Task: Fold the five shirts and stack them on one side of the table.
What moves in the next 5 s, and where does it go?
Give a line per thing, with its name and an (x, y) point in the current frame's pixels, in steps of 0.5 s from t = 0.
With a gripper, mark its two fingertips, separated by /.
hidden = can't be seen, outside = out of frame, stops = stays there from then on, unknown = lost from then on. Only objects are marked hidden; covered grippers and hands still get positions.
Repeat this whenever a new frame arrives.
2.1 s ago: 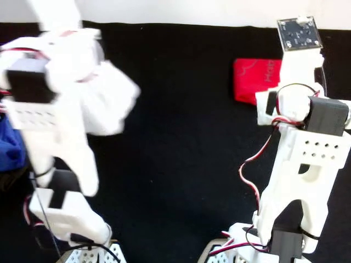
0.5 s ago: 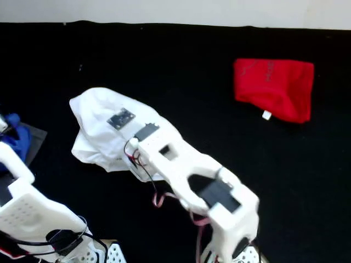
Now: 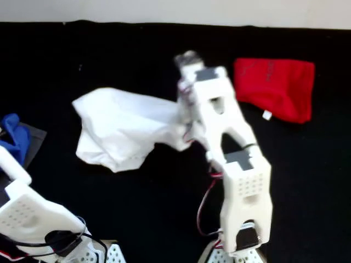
white printed T-shirt: (129, 127) (143, 121) (144, 122) (144, 122) (135, 123) (122, 129) (101, 146) (103, 148) (115, 122) (123, 104) (133, 151)
left gripper: (4, 148)/(0, 151) (94, 138)/(71, 140) (134, 154)/(114, 147) (136, 159)/(123, 155) (93, 128)/(84, 127) (49, 114)/(43, 116) (11, 159)/(7, 164) (26, 156)/(22, 160) (33, 116)/(28, 120) (44, 66)/(38, 69) (60, 114)/(55, 117)
right gripper: (186, 127)/(192, 125) (204, 103)/(211, 102) (204, 102)/(211, 101) (204, 102)/(212, 101) (202, 100)/(215, 98) (192, 101)/(210, 97) (149, 115)/(166, 107) (132, 124)/(141, 118) (157, 81)/(163, 77) (183, 43)/(189, 41) (188, 124)/(195, 121)

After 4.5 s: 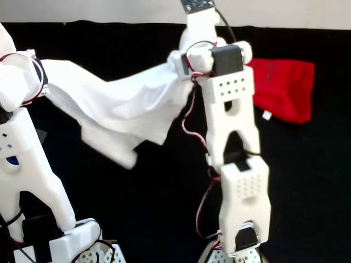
white printed T-shirt: (123, 104) (133, 151) (140, 179) (141, 180) (142, 179) (145, 176) (141, 122) (140, 104) (143, 114) stops
left gripper: (44, 66)/(38, 69) (60, 114)/(55, 117) (68, 144)/(63, 147) (63, 147)/(57, 150) (58, 147)/(53, 150) (60, 143)/(54, 145) (45, 94)/(40, 97) (44, 78)/(39, 81) (73, 100)/(64, 100) (110, 122)/(96, 118) (147, 144)/(128, 136)
right gripper: (183, 43)/(189, 41) (188, 124)/(195, 121) (194, 162)/(204, 157) (198, 152)/(215, 145) (204, 161)/(217, 157) (217, 148)/(224, 147) (239, 71)/(246, 71) (241, 52)/(248, 53) (234, 71)/(241, 71) (233, 76)/(239, 76) (231, 81)/(237, 81)

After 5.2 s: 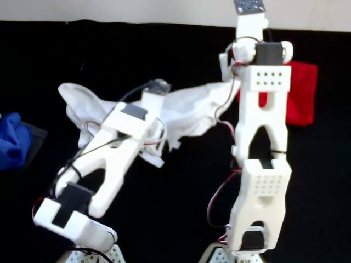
white printed T-shirt: (144, 115) (144, 115) (142, 117) (131, 117) (126, 117) (126, 117) (127, 116) (126, 117) (126, 117) (125, 114) (128, 131)
left gripper: (160, 153)/(139, 143) (154, 154)/(148, 151) (99, 114)/(93, 114) (62, 106)/(57, 109) (57, 107)/(51, 109) (56, 107)/(50, 110) (55, 107)/(50, 110) (56, 110)/(51, 113) (57, 112)/(52, 115) (60, 113)/(54, 116) (71, 137)/(65, 139)
right gripper: (230, 83)/(237, 83) (230, 83)/(237, 83) (211, 93)/(218, 92) (188, 110)/(200, 106) (175, 119)/(190, 114) (174, 107)/(183, 103) (181, 96)/(191, 92) (172, 106)/(184, 101) (169, 101)/(178, 98) (170, 89)/(176, 86) (183, 120)/(190, 117)

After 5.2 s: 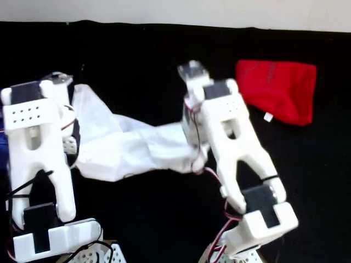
white printed T-shirt: (131, 144) (132, 147) (134, 149) (133, 150) (131, 152) (131, 152) (131, 152) (131, 152) (139, 151) (160, 148) (176, 138)
left gripper: (78, 153)/(72, 155) (83, 156)/(77, 157) (88, 159)/(82, 159) (89, 160)/(83, 160) (89, 160)/(83, 160) (89, 160)/(83, 160) (89, 160)/(83, 160) (89, 160)/(83, 160) (93, 155)/(87, 155) (104, 144)/(98, 143) (112, 125)/(106, 124)
right gripper: (192, 145)/(199, 142) (191, 158)/(198, 154) (190, 171)/(198, 167) (188, 181)/(197, 175) (186, 190)/(196, 182) (180, 198)/(192, 187) (174, 199)/(185, 189) (178, 193)/(185, 187) (195, 179)/(201, 175) (230, 154)/(236, 153) (260, 125)/(267, 125)

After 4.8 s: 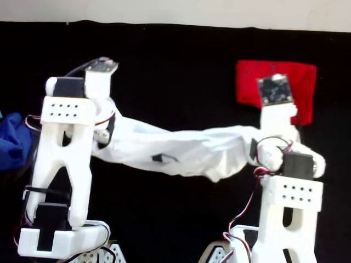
white printed T-shirt: (172, 147) (181, 125) (186, 112) (189, 100) (194, 104) (198, 101) (204, 105) (205, 114) (199, 131) (193, 147) (185, 133)
left gripper: (111, 137)/(105, 136) (114, 107)/(108, 106) (106, 78)/(100, 77) (89, 58)/(81, 58) (83, 62)/(75, 62) (71, 73)/(62, 73) (67, 81)/(58, 79) (60, 95)/(50, 91) (48, 116)/(38, 111) (35, 137)/(26, 132) (53, 107)/(44, 103)
right gripper: (251, 139)/(257, 139) (274, 104)/(281, 104) (292, 84)/(301, 84) (305, 58)/(314, 59) (317, 48)/(327, 49) (334, 39)/(344, 40) (341, 35)/(348, 37) (346, 44)/(350, 47) (348, 71)/(350, 74) (350, 99)/(350, 101) (321, 72)/(325, 74)

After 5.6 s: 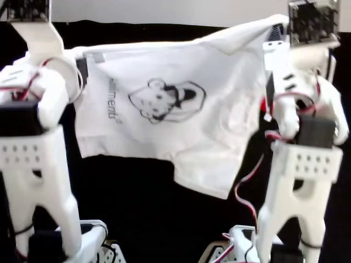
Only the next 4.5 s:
white printed T-shirt: (173, 107) (167, 110) (168, 119) (169, 128) (170, 130) stops
left gripper: (83, 55)/(75, 55) (89, 61)/(83, 61) (97, 80)/(91, 80) (105, 100)/(99, 99) (108, 114)/(100, 112) (107, 122)/(97, 119) (95, 110)/(81, 107) (103, 112)/(87, 109) (85, 97)/(69, 99) (82, 99)/(66, 101)
right gripper: (277, 24)/(286, 24) (243, 41)/(251, 40) (240, 62)/(247, 62) (237, 84)/(244, 83) (234, 122)/(243, 122) (233, 152)/(244, 152) (231, 143)/(249, 141) (221, 121)/(239, 119) (233, 109)/(250, 110) (239, 94)/(256, 94)

